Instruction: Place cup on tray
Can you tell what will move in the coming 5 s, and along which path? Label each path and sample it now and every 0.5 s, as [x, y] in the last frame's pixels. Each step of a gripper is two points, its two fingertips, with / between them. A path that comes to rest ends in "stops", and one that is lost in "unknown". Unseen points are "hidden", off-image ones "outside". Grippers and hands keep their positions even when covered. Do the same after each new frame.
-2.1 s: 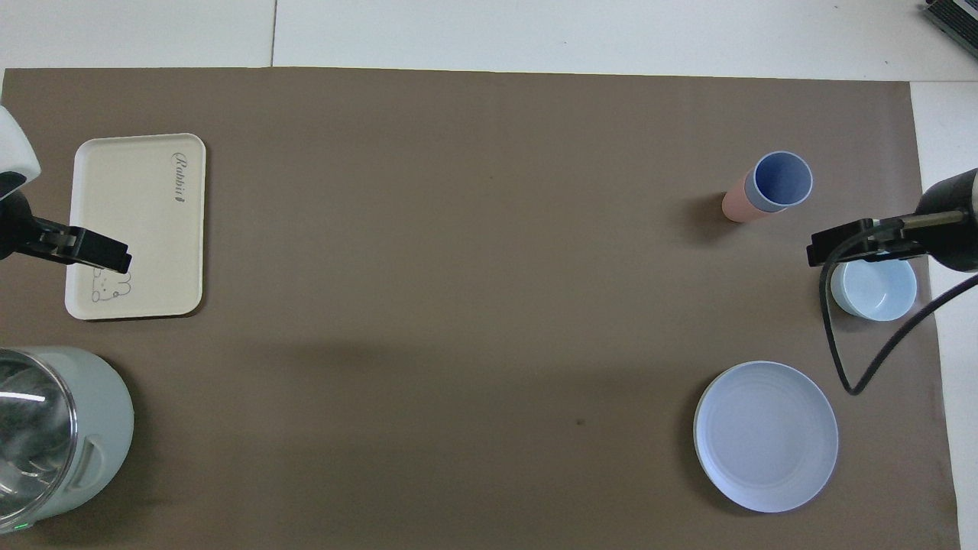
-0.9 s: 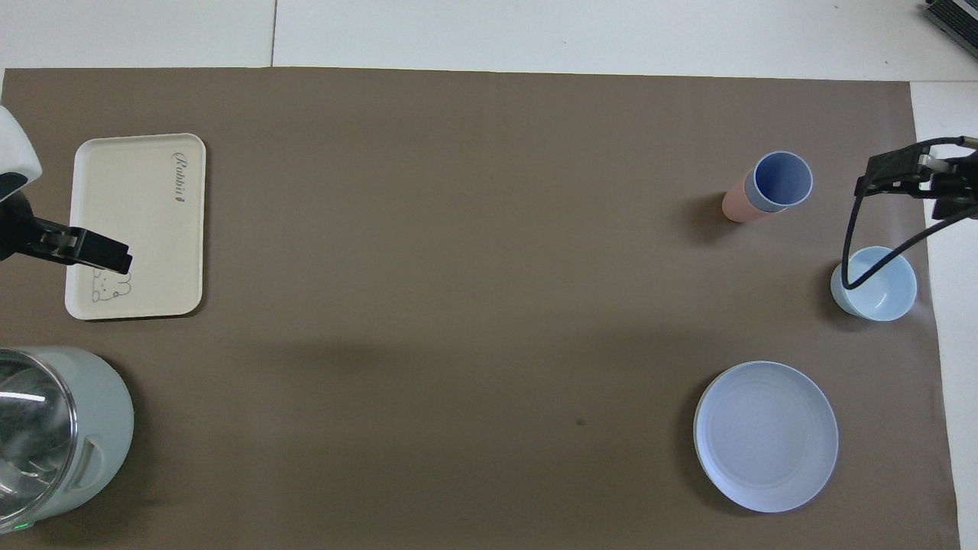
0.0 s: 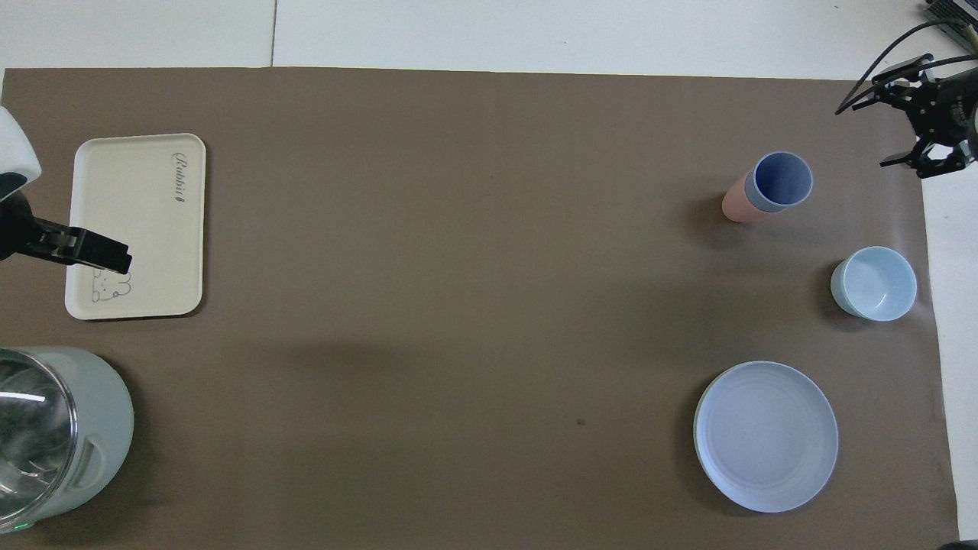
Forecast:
blue cup: [770, 186] [770, 186] [770, 186] [770, 187] [767, 190] [760, 194] [749, 209] [673, 211] [565, 225] [486, 233] [462, 233]
pink cup: [755, 196] [755, 196] [755, 196] [755, 196] [752, 198] [746, 201] [736, 213] [671, 214] [570, 226] [494, 233] [471, 233]
robot's left gripper: [118, 264]/[38, 251] [118, 264]/[38, 250] [118, 264]/[38, 250] [118, 264]/[38, 250] [118, 264]/[38, 250] [118, 264]/[38, 251] [118, 264]/[39, 251] [118, 264]/[39, 251] [119, 262]/[39, 251] [235, 236]/[160, 247] [363, 204]/[303, 242]
robot's right gripper: [884, 158]/[858, 106] [829, 181]/[814, 131] [792, 207]/[779, 157] [775, 223]/[763, 173] [763, 229]/[753, 178] [744, 234]/[739, 182] [724, 238]/[717, 195] [660, 242]/[648, 194] [562, 264]/[549, 213] [485, 269]/[478, 214] [474, 269]/[468, 214]

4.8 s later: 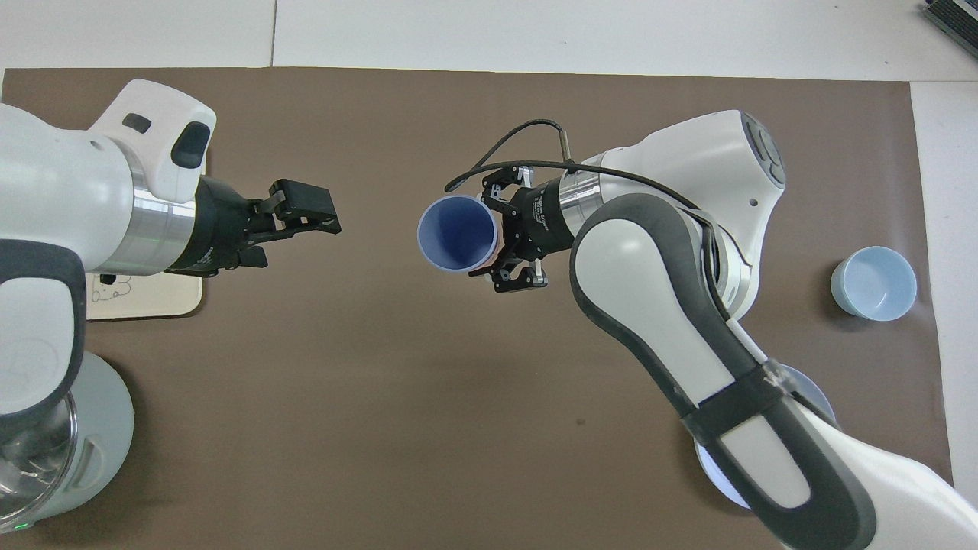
blue cup: [462, 234] [463, 232] [465, 227] [427, 212] [284, 208] [162, 234] [97, 233] [112, 226] [118, 218] stops
pink cup: [471, 234] [473, 232] [475, 229] [481, 225] [551, 200] [653, 197] [706, 219] [721, 225] [732, 225] stops
robot's left gripper: [325, 223]/[257, 256] [444, 208]/[395, 242] [440, 231]/[425, 241] [423, 234]/[420, 236] [226, 209]/[223, 211] [112, 250]/[109, 251] [53, 232]/[50, 233] [77, 230]/[75, 231] [77, 208]/[41, 216] [60, 212]/outside [95, 270]/[14, 265]
robot's right gripper: [471, 270]/[465, 215] [474, 268]/[468, 214] [475, 266]/[469, 211] [479, 260]/[475, 205] [538, 231]/[538, 178] [653, 235]/[656, 190] [700, 251]/[702, 210] [710, 252]/[712, 211] [715, 249]/[719, 206] [754, 256]/[748, 205] [828, 255]/[788, 220]

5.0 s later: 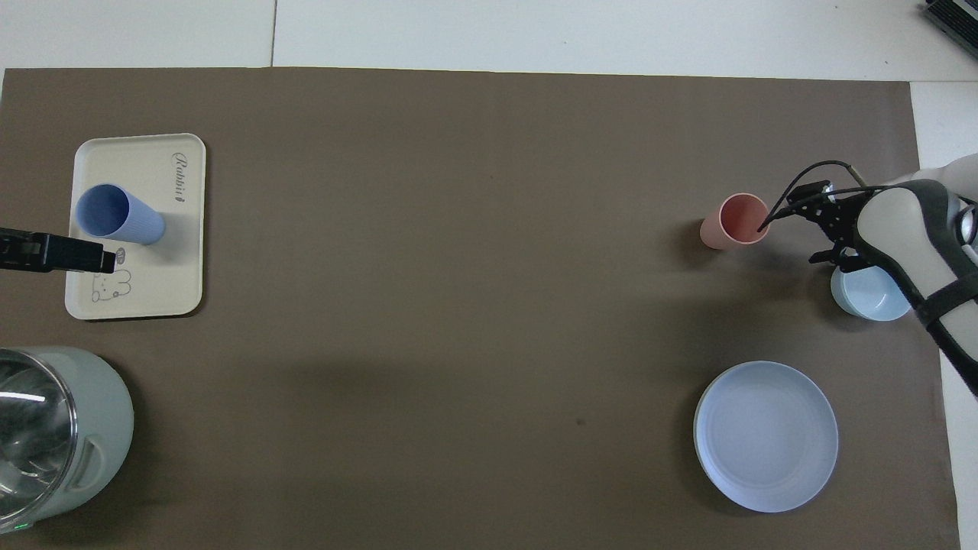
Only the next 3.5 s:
robot's left gripper: [98, 268]/[17, 263] [119, 272]/[38, 262] stops
robot's right gripper: [823, 255]/[785, 218] [855, 259]/[800, 242] [830, 265]/[766, 249] [824, 257]/[751, 248] [889, 235]/[806, 238] [927, 233]/[840, 233] [921, 243]/[836, 244] [911, 247]/[828, 246]

